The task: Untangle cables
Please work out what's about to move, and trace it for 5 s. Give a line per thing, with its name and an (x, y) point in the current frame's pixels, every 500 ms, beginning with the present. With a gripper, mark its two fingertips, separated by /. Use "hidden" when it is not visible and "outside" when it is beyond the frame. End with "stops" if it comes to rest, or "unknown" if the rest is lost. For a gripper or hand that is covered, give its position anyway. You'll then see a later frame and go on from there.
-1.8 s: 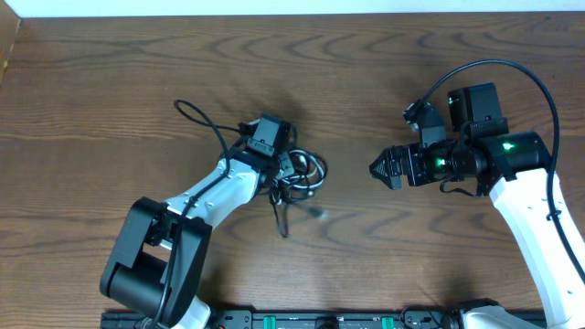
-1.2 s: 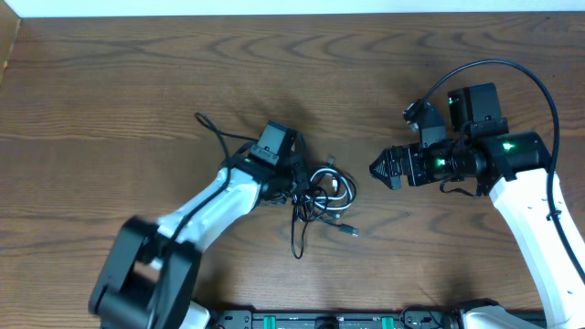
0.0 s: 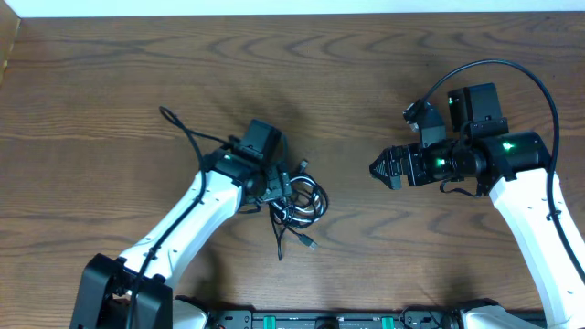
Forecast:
white cable: (300, 198) (287, 197) stops
robot's left gripper: (245, 196)/(284, 186) (215, 196)/(258, 185) (176, 199)/(210, 174) (170, 204)/(203, 176) (170, 204)/(203, 176) (170, 204)/(203, 176) (170, 203)/(203, 175) (181, 193)/(216, 169) (189, 189)/(225, 167) stops

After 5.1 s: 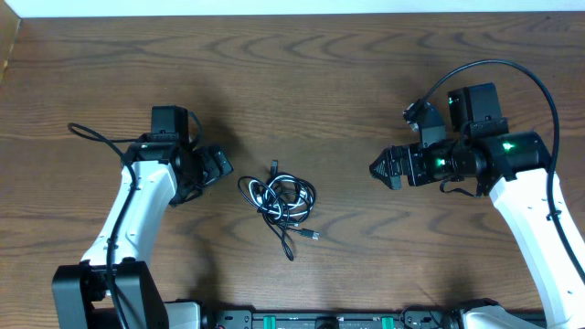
black cable: (282, 202) (282, 202) (282, 202) (282, 202) (282, 202) (282, 202) (282, 202) (282, 202) (289, 200) (299, 196) (305, 196)
white cable: (282, 196) (282, 196) (282, 196) (282, 196) (282, 196) (282, 196) (282, 196) (282, 196) (289, 194) (298, 191) (303, 190)
robot's left gripper: (189, 189)/(225, 167) (189, 189)/(225, 167) (189, 190)/(225, 168) (189, 186)/(225, 164) (206, 175)/(208, 175) (195, 179)/(196, 178) (195, 182)/(199, 180) stops
robot's right gripper: (371, 169)/(409, 161) (371, 169)/(409, 161) (371, 169)/(409, 161) (371, 169)/(409, 161) (371, 169)/(409, 161) (368, 143)/(407, 137) (320, 165)/(340, 157) (271, 197)/(292, 184) (290, 194)/(294, 192) (306, 187)/(324, 183) (286, 166)/(312, 158)

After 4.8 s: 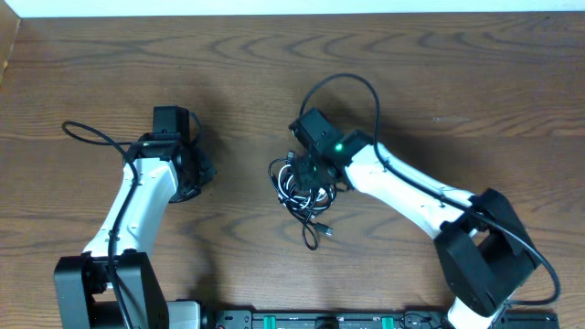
black cable: (304, 195) (306, 197) (307, 200) (308, 202) (300, 197) (293, 191) (291, 186) stops
white cable: (303, 189) (303, 191) (304, 193) (304, 196) (297, 189) (290, 183) (287, 178) stops
robot's left gripper: (193, 184)/(201, 178) (193, 183)/(201, 178) (193, 183)/(201, 178) (193, 183)/(201, 178) (193, 183)/(201, 177) (216, 173)/(227, 167) (226, 172)/(239, 166) (244, 169)/(258, 165) (261, 168)/(271, 162) (263, 175)/(269, 166) (264, 186)/(269, 174)
robot's right gripper: (295, 176)/(320, 170) (276, 194)/(294, 180) (287, 208)/(305, 190) (296, 213)/(304, 204) (303, 212)/(304, 212) (284, 196)/(284, 196) (287, 190)/(287, 190) (289, 188)/(289, 188) (285, 191)/(285, 191) stops

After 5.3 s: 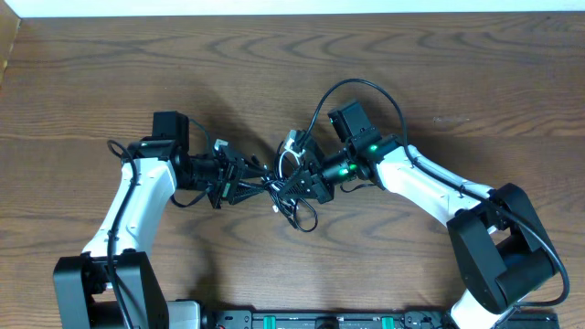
black cable: (289, 185) (289, 183) (284, 184) (283, 184) (282, 184) (273, 192) (276, 203) (277, 204) (278, 205) (278, 203) (285, 204)
white cable: (286, 178) (284, 176) (281, 179) (279, 179) (277, 176) (272, 185) (274, 196) (276, 199) (277, 201) (276, 199) (282, 199)
robot's left gripper: (264, 187)/(269, 174) (265, 189)/(270, 175) (263, 190)/(267, 176) (263, 179)/(264, 177) (264, 174)/(265, 173) (257, 184)/(258, 183) (264, 194)/(265, 192) (267, 195)/(268, 193) (269, 195)/(270, 193) (270, 194)/(270, 192) (273, 191)/(273, 189)
robot's right gripper: (281, 193)/(281, 193) (281, 189)/(281, 189) (278, 193)/(278, 193) (277, 195)/(277, 195) (279, 196)/(279, 196) (275, 194)/(280, 179) (267, 206)/(273, 184) (272, 199)/(278, 178) (276, 201)/(281, 183) (276, 199)/(276, 199) (288, 205)/(288, 205)

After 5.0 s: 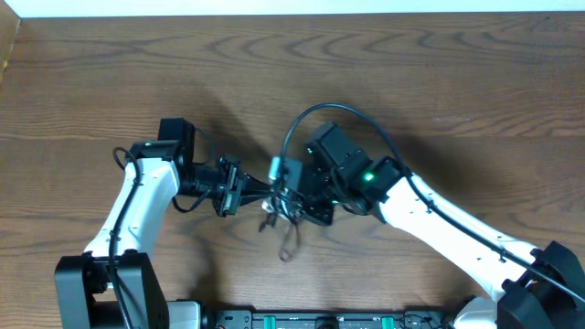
black cable: (285, 204) (285, 207) (282, 199) (282, 199) (286, 200) (292, 201) (293, 200) (291, 198) (289, 196) (283, 190) (278, 184)
white cable: (282, 199) (283, 203) (280, 194) (280, 194) (283, 194) (289, 194) (290, 193) (288, 191) (286, 190) (279, 185) (271, 181)
robot's left gripper: (273, 191)/(273, 189) (265, 190)/(266, 184) (266, 193)/(268, 183) (267, 189)/(267, 186) (267, 189)/(267, 187) (265, 182)/(266, 178) (263, 200)/(264, 198) stops
robot's right gripper: (288, 205)/(288, 205) (283, 205)/(283, 205) (279, 192)/(279, 192) (275, 193)/(275, 193) (283, 202)/(286, 192) (287, 199)/(294, 183) (302, 187)/(310, 179) (309, 190)/(309, 190) (307, 187)/(307, 187) (292, 177)/(292, 177) (273, 168)/(278, 165)

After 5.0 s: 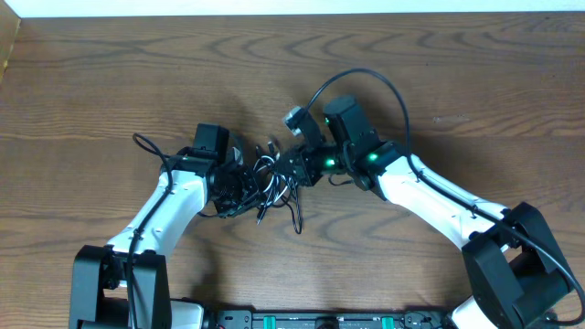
robot's left gripper: (262, 201)/(265, 198) (250, 199)/(254, 196) (232, 198)/(235, 195) (232, 198)/(235, 195) (230, 198)/(234, 195) (244, 189)/(251, 185) (251, 191)/(260, 186) stops
robot's right gripper: (273, 168)/(278, 165) (270, 165)/(281, 153) (261, 143)/(273, 130) (265, 172)/(273, 160) (302, 180)/(315, 167) (309, 193)/(321, 183) (301, 194)/(308, 186) (297, 189)/(305, 180) (296, 190)/(303, 181) (295, 190)/(295, 190) (294, 189)/(294, 189)

